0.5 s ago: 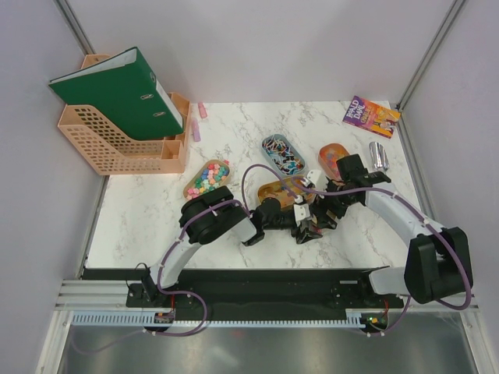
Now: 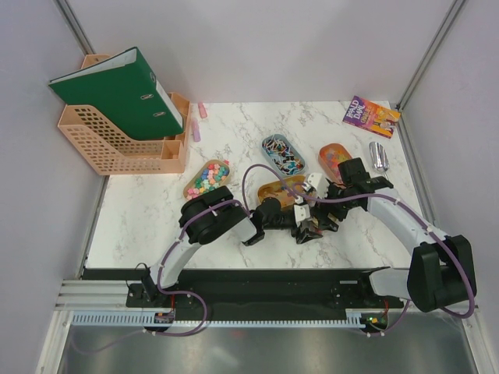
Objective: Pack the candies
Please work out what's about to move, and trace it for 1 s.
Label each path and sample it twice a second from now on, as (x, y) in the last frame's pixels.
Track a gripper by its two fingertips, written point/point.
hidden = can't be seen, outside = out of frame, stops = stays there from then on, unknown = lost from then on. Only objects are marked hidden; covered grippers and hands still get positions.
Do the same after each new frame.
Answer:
robot's left gripper: (318, 213)/(321, 235) (313, 215)/(317, 236) (301, 217)/(306, 241)
robot's right gripper: (320, 228)/(328, 208) (330, 238)/(337, 215) (341, 234)/(350, 211)

